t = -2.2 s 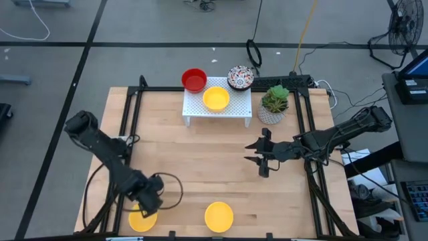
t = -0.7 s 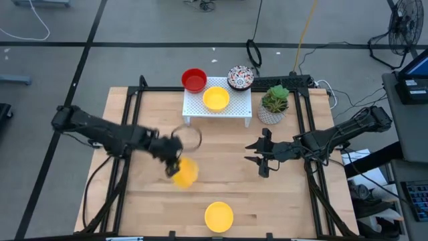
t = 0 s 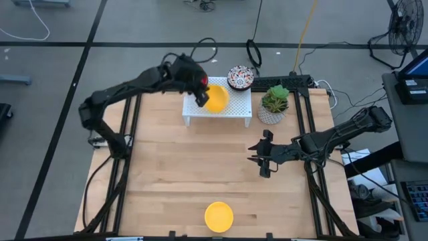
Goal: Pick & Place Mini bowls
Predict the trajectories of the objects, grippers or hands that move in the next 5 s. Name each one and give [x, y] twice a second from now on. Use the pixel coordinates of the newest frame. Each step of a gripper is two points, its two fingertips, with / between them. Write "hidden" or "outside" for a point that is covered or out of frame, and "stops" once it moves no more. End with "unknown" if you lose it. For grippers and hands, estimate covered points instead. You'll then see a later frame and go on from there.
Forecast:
yellow mini bowl: [219, 217] [219, 217] [219, 217] [219, 217] [219, 217] [219, 217] [219, 217] [221, 205] [223, 177] [224, 110] [220, 94]
robot's left gripper: [208, 88]/[209, 89] [208, 85]/[209, 86] [206, 89]/[209, 93] [198, 113]/[201, 119] [197, 129]/[199, 135] [197, 140]/[199, 147] [197, 139]/[199, 145] [197, 138]/[199, 144] [185, 138]/[186, 145] [173, 118]/[175, 125] [168, 114]/[171, 121]
robot's right gripper: [247, 158]/[248, 150] [247, 158]/[248, 150] [246, 163]/[246, 155] [236, 191]/[233, 183] [230, 219]/[227, 211] [233, 228]/[229, 220] [233, 225]/[228, 218] [230, 215]/[230, 215] [229, 193]/[229, 193] [223, 125]/[223, 125] [216, 103]/[216, 103]

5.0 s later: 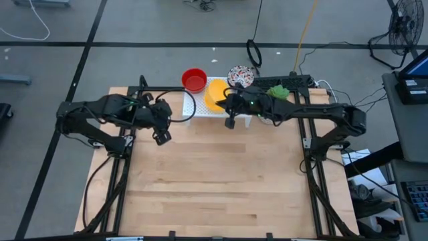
robot's left gripper: [168, 114]/[171, 121] [168, 113]/[171, 120] [167, 112]/[171, 118] [153, 103]/[157, 110] [129, 97]/[134, 101] [152, 115]/[155, 120] [171, 132]/[172, 137] [172, 135]/[173, 140] [168, 127]/[170, 132] stops
robot's right gripper: [216, 103]/[216, 103] [217, 103]/[217, 102] [218, 103]/[220, 96] [244, 107]/[246, 98] [262, 117]/[264, 109] [265, 123]/[267, 116] [266, 127]/[267, 120] stops

